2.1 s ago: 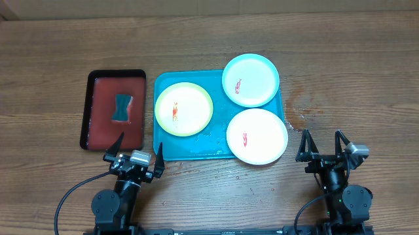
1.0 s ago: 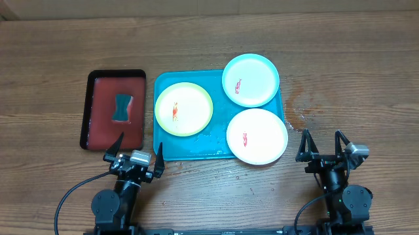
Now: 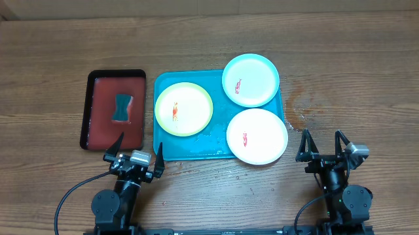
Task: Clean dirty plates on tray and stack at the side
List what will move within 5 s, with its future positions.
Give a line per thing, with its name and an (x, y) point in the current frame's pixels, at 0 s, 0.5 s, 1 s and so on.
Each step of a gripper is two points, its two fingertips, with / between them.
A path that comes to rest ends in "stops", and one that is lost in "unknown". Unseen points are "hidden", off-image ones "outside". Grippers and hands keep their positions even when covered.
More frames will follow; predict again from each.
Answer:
robot's left gripper: (124, 134)/(160, 143) (124, 134)/(160, 143) (119, 139)/(157, 147) (103, 122)/(146, 129) (115, 108)/(153, 111) (125, 95)/(156, 96) (84, 97)/(120, 88) (85, 99)/(120, 90) (94, 100)/(126, 96) (102, 100)/(127, 100) (113, 107)/(125, 107)
robot's right gripper: (305, 131)/(336, 132) (305, 131)/(336, 132) (308, 132)/(340, 132) (316, 109)/(352, 112) (311, 90)/(347, 97) (261, 80)/(285, 84) (214, 98)/(229, 98) (205, 111)/(212, 110) (211, 112)/(211, 112) (214, 113)/(214, 113) (215, 113)/(215, 113)

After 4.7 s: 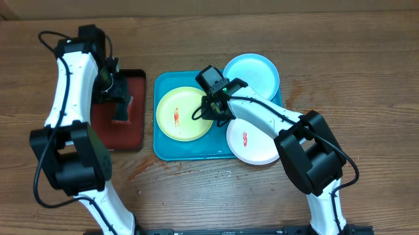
green and pink sponge: (122, 108) (122, 108) (122, 108) (122, 108) (122, 108) (122, 109) (119, 94) (145, 88) (167, 104) (172, 117) (176, 118)
robot's left gripper: (104, 103)/(124, 102) (116, 109)/(125, 108) (116, 107)/(124, 107) (118, 106)/(126, 106) (120, 110)/(128, 109) (125, 110)/(125, 110) (116, 90)/(116, 90) (148, 86)/(149, 86) (172, 107)/(172, 107) (175, 114)/(175, 114) (169, 109)/(169, 109)

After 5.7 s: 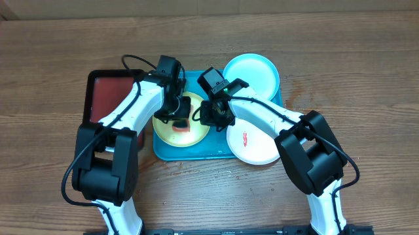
yellow plate: (181, 119) (180, 121) (180, 122) (180, 123) (180, 124) (180, 124) (180, 125) (180, 124) (179, 124) (178, 123) (187, 129)
green and pink sponge: (182, 119) (171, 115) (177, 108) (184, 114) (186, 118) (181, 119) (176, 120) (178, 120) (178, 110) (166, 82) (161, 72)
robot's left gripper: (181, 116)/(181, 116) (170, 114)/(170, 114) (174, 107)/(174, 107) (174, 135)/(174, 135) (177, 114)/(177, 114) (184, 130)/(184, 130) (174, 116)/(174, 116) (188, 136)/(188, 136) (176, 108)/(176, 108) (164, 81)/(164, 81) (163, 70)/(163, 70)
robot's right gripper: (210, 123)/(210, 123) (209, 123)/(209, 123) (209, 123)/(209, 123) (208, 123)/(209, 123) (208, 123)/(208, 123) (208, 123)/(208, 123) (208, 124)/(208, 124) (208, 124)/(208, 124) (207, 124)/(208, 124) (207, 124)/(207, 124) (216, 128)/(216, 128)

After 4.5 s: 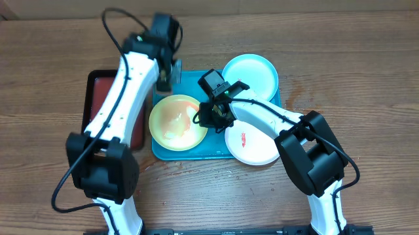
yellow plate: (178, 123) (188, 128) (204, 113) (216, 105) (213, 86) (220, 71) (224, 76) (242, 93) (282, 97) (319, 101) (317, 104)
green and pink sponge: (165, 80) (161, 72) (163, 82) stops
robot's right gripper: (207, 124)/(207, 124) (218, 127)/(218, 127) (235, 110)/(235, 110) (248, 101)/(248, 101) (244, 92)/(244, 92) (251, 82)/(251, 82) (251, 92)/(251, 92) (273, 91)/(273, 91) (338, 99)/(338, 99) (336, 121)/(338, 122) (330, 118)/(337, 124)

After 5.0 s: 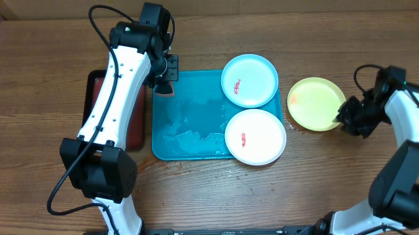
white plate: (255, 137) (255, 137) (255, 137) (230, 133) (207, 127) (197, 120) stops
green and pink sponge: (164, 83) (164, 83) (164, 83) (164, 83) (164, 83) (165, 82) (165, 83) (166, 88) (179, 112) (183, 121) (186, 124)
robot's left gripper: (165, 80)/(165, 80) (165, 79)/(166, 79) (165, 79)/(166, 79) (165, 79)/(166, 79) (165, 79)/(166, 79) (166, 78)/(166, 78) (166, 77)/(166, 77) (166, 84)/(166, 84) (179, 109)/(179, 109) (186, 120)/(186, 120) (195, 112)/(195, 112)
robot's right gripper: (331, 120)/(338, 126) (288, 131)/(297, 135) (277, 148)/(283, 149) (277, 151)/(277, 151) (231, 131)/(231, 131) (223, 129)/(230, 130) (224, 118)/(228, 118) (225, 120)/(225, 120) stops

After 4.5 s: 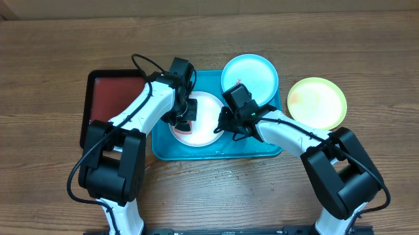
white plate: (196, 119) (196, 119) (196, 119) (196, 121) (196, 123) (196, 120) (196, 119) (202, 123) (220, 119) (237, 94) (241, 86)
green and pink sponge: (183, 121) (186, 124) (189, 127) (185, 128) (180, 128) (191, 117) (180, 91) (177, 83) (177, 99) stops
robot's left gripper: (186, 120)/(186, 120) (195, 112)/(195, 112) (185, 123)/(185, 123) (194, 110)/(194, 110) (174, 126)/(175, 126) (198, 118)/(198, 118) (175, 95)/(175, 95) (176, 80)/(177, 80) (177, 98)/(177, 98) stops
robot's right gripper: (226, 121)/(226, 121) (226, 121)/(226, 121) (225, 122)/(225, 122) (225, 122)/(225, 122) (225, 122)/(225, 122) (225, 122)/(225, 122) (225, 122)/(225, 122) (232, 128)/(232, 128) (254, 119)/(254, 119) (274, 102)/(274, 102) (274, 99)/(274, 99)

